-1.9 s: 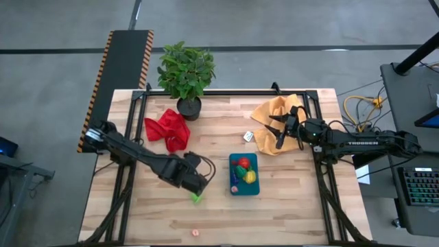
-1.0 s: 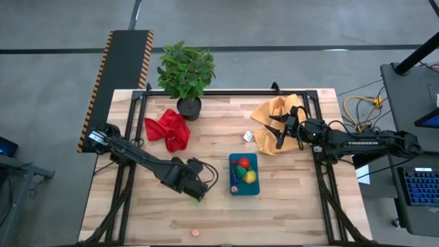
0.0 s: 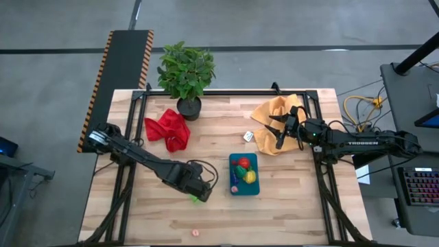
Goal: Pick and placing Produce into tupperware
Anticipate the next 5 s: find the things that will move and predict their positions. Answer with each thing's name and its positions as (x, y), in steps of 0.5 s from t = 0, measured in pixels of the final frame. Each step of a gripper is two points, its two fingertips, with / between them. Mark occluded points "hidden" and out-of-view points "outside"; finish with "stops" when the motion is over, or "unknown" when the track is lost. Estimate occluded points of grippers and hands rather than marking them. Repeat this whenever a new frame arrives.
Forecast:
light green toy cabbage: (196, 197) hidden hidden hidden (196, 196) (196, 196) (201, 189) (215, 178) (230, 167) (244, 157) (244, 161)
robot's left gripper: (189, 185)/(204, 194) (184, 184)/(199, 193) (190, 191)/(205, 198) (189, 192)/(204, 200) (191, 190)/(203, 197) (194, 191)/(201, 196) (198, 187)/(204, 192) (218, 170)/(224, 176) (240, 155)/(245, 162) (242, 154)/(246, 161) (243, 157)/(246, 165)

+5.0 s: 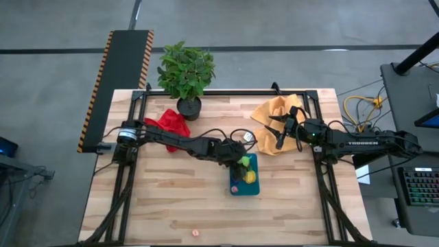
light green toy cabbage: (244, 161) (250, 169) stops
robot's left gripper: (243, 157)/(246, 165) (245, 154)/(250, 167) (245, 152)/(247, 167) (226, 175)/(227, 193) (208, 203)/(210, 220) (193, 220)/(197, 235) (194, 228)/(199, 242) (192, 228)/(197, 242) (193, 225)/(198, 239) (194, 225)/(196, 233) (195, 223)/(195, 227)

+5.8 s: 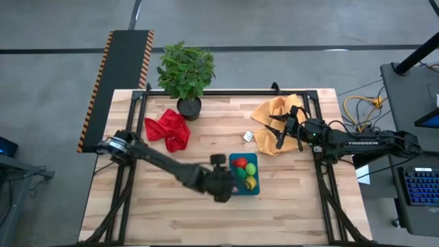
robot's left gripper: (230, 174)/(231, 177) (239, 154)/(239, 157) (240, 156)/(240, 165) (265, 154)/(262, 167) (237, 143)/(232, 157) (180, 118)/(179, 133) (151, 114)/(153, 127) (150, 118)/(152, 131) (170, 129)/(171, 141) (169, 133)/(171, 144) (172, 139)/(173, 146)

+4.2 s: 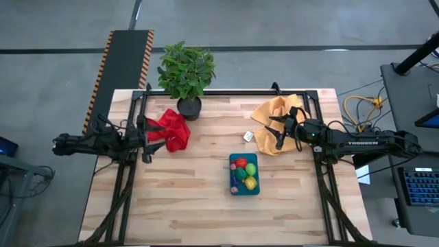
robot's left gripper: (168, 130)/(170, 142) (171, 134)/(172, 145) (173, 148)/(173, 148) (173, 148)/(173, 148) (173, 147)/(173, 147) (173, 147)/(173, 147) (173, 147)/(173, 147) (173, 149)/(173, 149) stops
robot's right gripper: (265, 126)/(269, 118) (265, 126)/(269, 119) (265, 127)/(269, 119) (264, 131)/(265, 127) (266, 141)/(266, 141) (273, 145)/(273, 145) (278, 144)/(278, 144) stops

